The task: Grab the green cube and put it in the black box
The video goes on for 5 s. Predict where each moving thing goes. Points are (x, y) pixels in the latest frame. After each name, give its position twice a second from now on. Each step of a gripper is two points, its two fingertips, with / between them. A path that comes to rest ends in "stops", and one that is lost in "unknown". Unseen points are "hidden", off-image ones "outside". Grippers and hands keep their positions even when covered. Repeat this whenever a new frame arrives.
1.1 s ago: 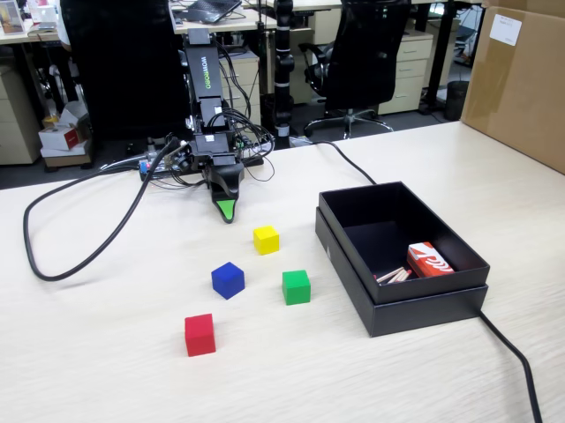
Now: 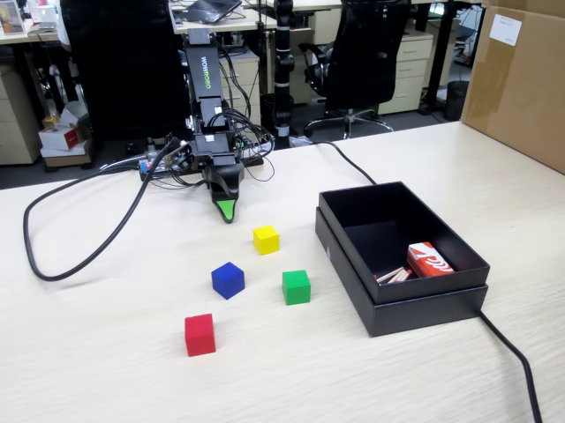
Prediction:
green cube: (297, 287) (297, 287) (297, 287) (297, 287) (297, 287) (297, 287) (297, 287) (297, 287) (296, 287) (312, 251) (340, 191)
black robot gripper: (229, 222)/(229, 219) (229, 222)/(229, 219) (229, 222)/(229, 219) (229, 222)/(229, 219) (228, 212)/(228, 213) (236, 181)/(236, 190) (261, 181)/(258, 186) (284, 243)/(277, 235) (305, 301)/(295, 281) (321, 264)/(309, 248) (353, 199)/(334, 189)

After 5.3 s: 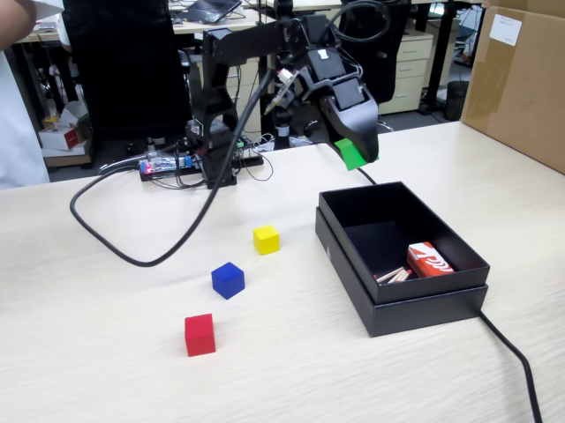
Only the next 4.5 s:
green cube: (357, 154) (358, 206) (360, 232) (362, 242) stops
black robot gripper: (372, 160)/(349, 153) (372, 213)/(352, 204) (375, 239)/(354, 229) (350, 232)/(332, 227) (283, 191)/(275, 200) (229, 165)/(229, 182) (224, 197)/(224, 203) (221, 223)/(221, 219) (226, 222)/(226, 218) (230, 221)/(230, 218)

